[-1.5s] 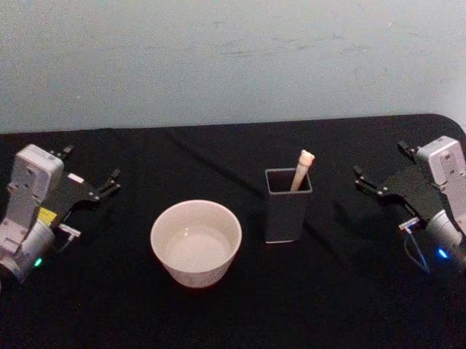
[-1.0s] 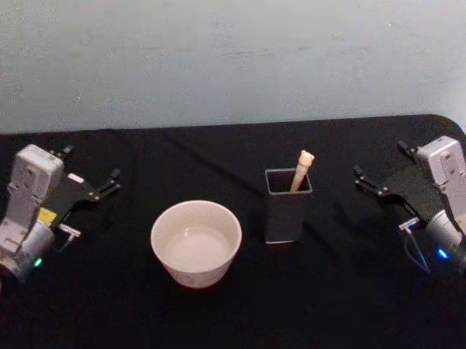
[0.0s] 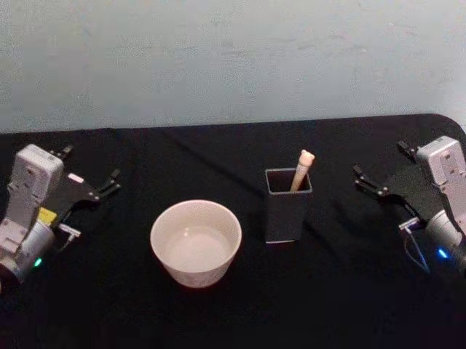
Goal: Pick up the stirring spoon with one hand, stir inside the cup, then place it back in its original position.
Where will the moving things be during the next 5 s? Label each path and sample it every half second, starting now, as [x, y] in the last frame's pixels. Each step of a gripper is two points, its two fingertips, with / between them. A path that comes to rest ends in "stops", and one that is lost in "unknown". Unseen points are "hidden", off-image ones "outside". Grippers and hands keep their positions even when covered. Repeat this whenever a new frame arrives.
metal spoon with cream handle: [293, 192] [293, 192] [293, 192] [293, 192] [293, 192] [293, 192] [293, 192] [293, 192] [293, 192] [296, 190] [297, 178]
robot's right gripper: [360, 169]/[402, 145] [359, 168]/[400, 144] [338, 185]/[373, 160] [312, 183]/[345, 160] [295, 174]/[328, 152] [287, 169]/[319, 147] [286, 168]/[319, 147] [287, 168]/[319, 147] [294, 163]/[311, 151] [300, 160]/[308, 155] [300, 160]/[308, 155]

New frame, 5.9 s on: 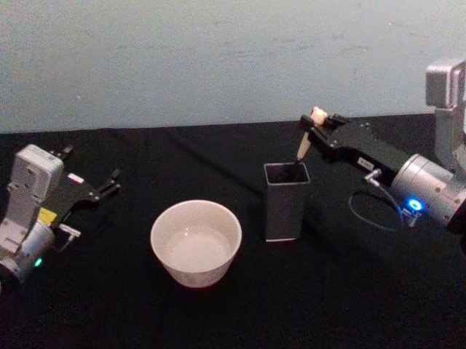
metal spoon with cream handle: [299, 154] [294, 129] [263, 133] [226, 169] [206, 194] [187, 220] [182, 211] [203, 198] [211, 215] [192, 225] [180, 201]
robot's right gripper: [307, 120]/[315, 116] [312, 86]/[320, 83] [273, 90]/[281, 86] [227, 135]/[235, 129] [204, 169]/[211, 162] [179, 193]/[186, 185] [170, 178]/[177, 171] [194, 160]/[202, 154] [210, 183]/[217, 175] [184, 191]/[191, 183] [170, 166]/[178, 159]

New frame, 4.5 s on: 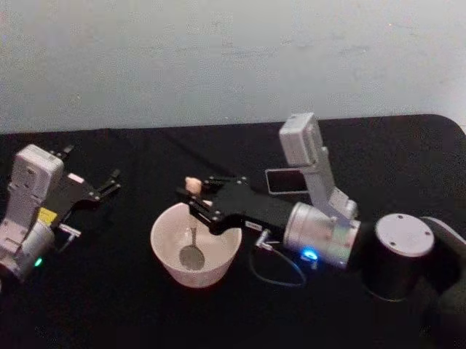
metal spoon with cream handle: [192, 225] [180, 201] [206, 194] [213, 217] [187, 223] [193, 215] [210, 204] [210, 202] [198, 204] [191, 202] [208, 181]
robot's right gripper: [184, 191]/[191, 183] [170, 166]/[178, 159] [198, 155]/[205, 149] [210, 180]/[217, 172] [176, 196]/[183, 187] [169, 169]/[177, 162] [201, 158]/[209, 151] [207, 185]/[214, 177] [178, 196]/[185, 188] [182, 169]/[190, 161] [201, 184]/[208, 176]

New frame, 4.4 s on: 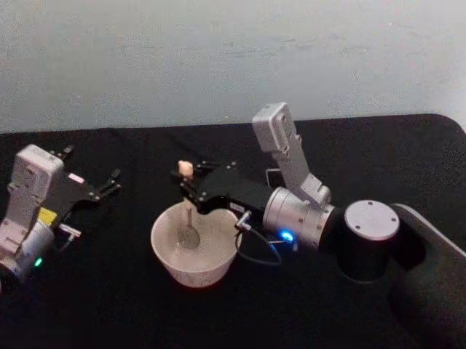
metal spoon with cream handle: [188, 207] [204, 185] [221, 163] [237, 142] [264, 144] [291, 146] [298, 159] [291, 180] [291, 186] [292, 190] [293, 191]
robot's right gripper: [178, 172]/[185, 165] [201, 179]/[208, 171] [199, 163]/[206, 155] [241, 97]/[250, 92] [297, 75]/[306, 72] [314, 97]/[322, 93] [299, 121]/[307, 117] [290, 147]/[298, 142] [289, 159]/[297, 155] [294, 159]/[302, 155] [297, 161]/[305, 157]

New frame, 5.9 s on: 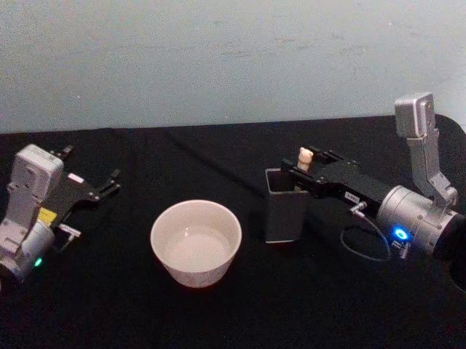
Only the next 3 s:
robot's right gripper: [287, 163]/[311, 151] [287, 153]/[323, 136] [342, 102]/[390, 90] [352, 171]/[397, 160] [352, 177]/[395, 167] stops

